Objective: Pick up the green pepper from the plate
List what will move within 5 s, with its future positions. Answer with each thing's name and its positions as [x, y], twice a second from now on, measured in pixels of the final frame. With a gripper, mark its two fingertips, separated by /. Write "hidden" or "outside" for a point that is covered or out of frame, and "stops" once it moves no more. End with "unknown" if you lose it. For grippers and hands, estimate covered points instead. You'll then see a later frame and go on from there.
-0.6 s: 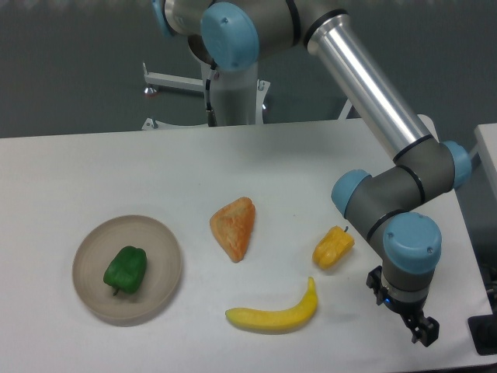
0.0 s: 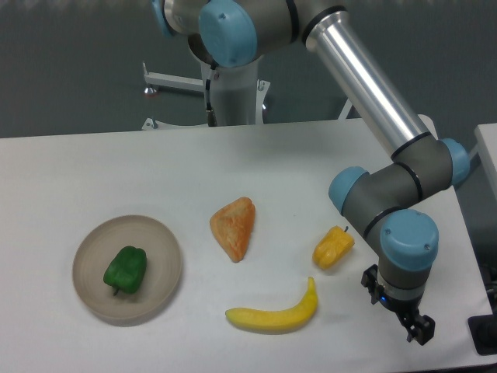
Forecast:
green pepper: [126, 270] [126, 270] [126, 270] [126, 270] [126, 270] [126, 270] [126, 270] [126, 270] [125, 271] [134, 269] [145, 265]
gripper: [413, 336]/[379, 301] [366, 312]/[328, 283] [298, 283]/[254, 266] [230, 275]/[183, 266] [182, 267]/[137, 258] [150, 267]/[107, 255] [149, 269]/[107, 256] [150, 271]/[109, 259] [140, 272]/[119, 265] [134, 271]/[118, 266] [193, 256]/[176, 248]

